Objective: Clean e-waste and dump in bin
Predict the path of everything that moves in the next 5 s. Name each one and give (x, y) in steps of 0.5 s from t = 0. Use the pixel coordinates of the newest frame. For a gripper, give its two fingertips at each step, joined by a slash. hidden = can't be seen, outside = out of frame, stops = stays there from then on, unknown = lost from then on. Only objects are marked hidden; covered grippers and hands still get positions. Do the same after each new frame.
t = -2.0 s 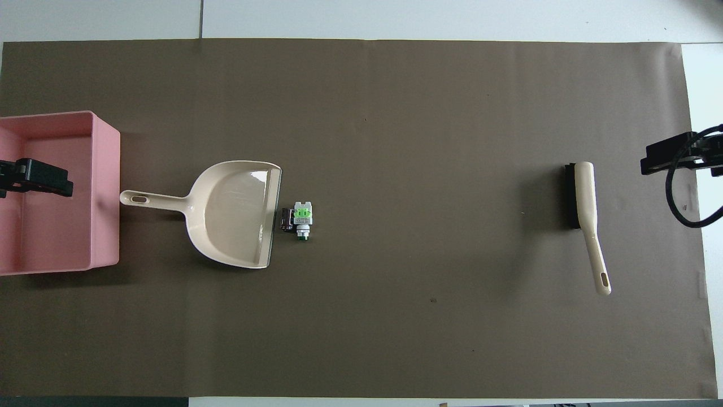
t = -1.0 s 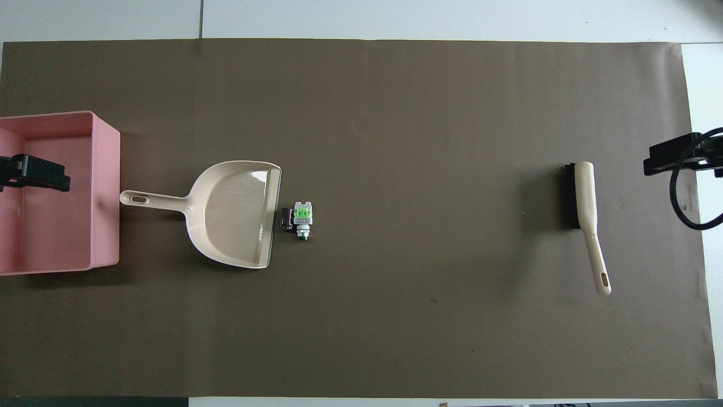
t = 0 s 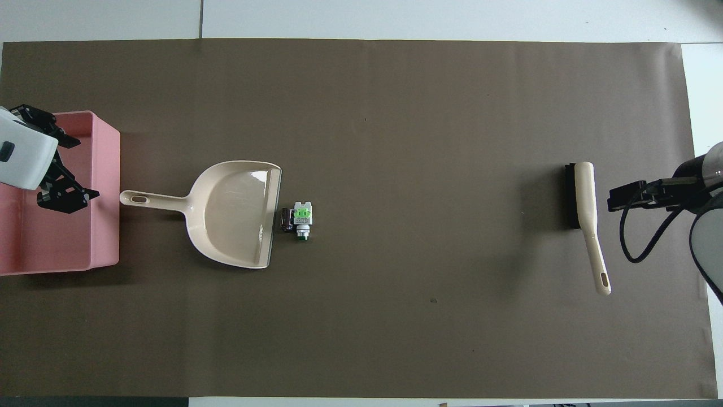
beige dustpan: (219, 213) (219, 213) (219, 213) (219, 213) (219, 213) (219, 213) (220, 208) (210, 198) (209, 201) (213, 209) (215, 211)
beige hand brush with black bristles: (586, 219) (586, 219) (586, 219) (586, 219) (586, 219) (587, 216) (562, 194) (497, 193) (432, 210) (365, 226) (315, 246)
robot's left gripper: (86, 190)/(66, 143) (121, 205)/(116, 160) (149, 212)/(149, 173) (162, 219)/(162, 182) (165, 223)/(165, 187) (168, 222)/(168, 189) (174, 217)/(174, 196) (165, 203)/(165, 188) (155, 197)/(156, 182) (163, 206)/(165, 192) (167, 211)/(169, 196)
robot's right gripper: (671, 201)/(615, 201) (642, 235)/(596, 236) (620, 252)/(578, 253) (619, 255)/(580, 256) (608, 256)/(581, 256) (598, 255)/(587, 255) (574, 231)/(562, 230) (510, 231)/(497, 232) (437, 244)/(425, 245) (371, 258)/(359, 258) (323, 274)/(312, 274)

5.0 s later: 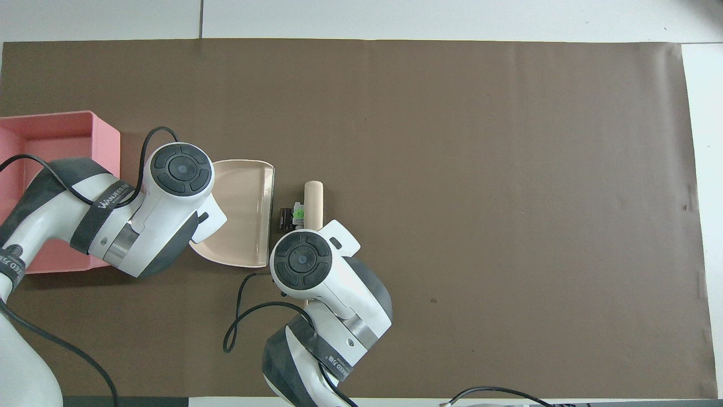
beige dustpan: (215, 211) (216, 215) (219, 212) (224, 207) (173, 189) (83, 176) (7, 178) (0, 183) (0, 187) (0, 184) (31, 178)
beige hand brush with black bristles: (311, 248) (270, 258) (250, 253) (311, 233) (444, 185) (547, 177) (583, 198) (579, 206) stops
black capacitor: (287, 219) (236, 210) (213, 198) (215, 194) (166, 177) (79, 165) (2, 165) hidden (51, 188) (85, 189) hidden
grey push-button switch with green and orange parts: (302, 219) (251, 230) (235, 221) (246, 213) (199, 196) (110, 184) (21, 185) (18, 188) (69, 211) (82, 239) hidden
robot's left gripper: (167, 211)/(169, 197) (169, 215)/(170, 201) (171, 213)/(172, 199) (178, 212)/(179, 198) (125, 197)/(126, 181) (14, 184)/(15, 167) outside outside outside outside outside
robot's right gripper: (320, 277)/(308, 277) (271, 290)/(260, 289) (252, 287)/(240, 286) (306, 279)/(292, 277) (453, 226)/(439, 224) (566, 218)/(553, 217) (598, 235)/(587, 235) (594, 242)/(583, 243) (595, 246)/(584, 247) (604, 246)/(577, 247) (624, 222)/(581, 224)

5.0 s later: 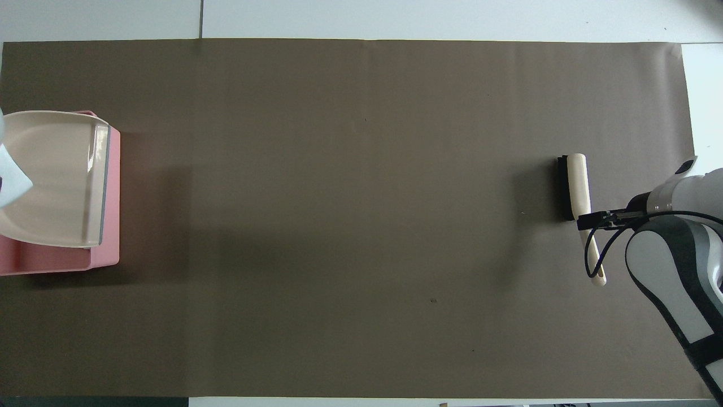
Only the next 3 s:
beige dustpan: (34, 177) (173, 208) (215, 221) (223, 221) stops
robot's left gripper: outside (115, 207)/(118, 191) (165, 217)/(167, 202) (179, 219)/(182, 203) (157, 233)/(144, 193) (153, 228)/(107, 214) (92, 182)/(38, 184)
robot's right gripper: (627, 217)/(584, 220) (667, 178)/(616, 177) outside/(683, 148) outside/(679, 158) outside/(671, 159) outside/(667, 160) outside/(657, 164)

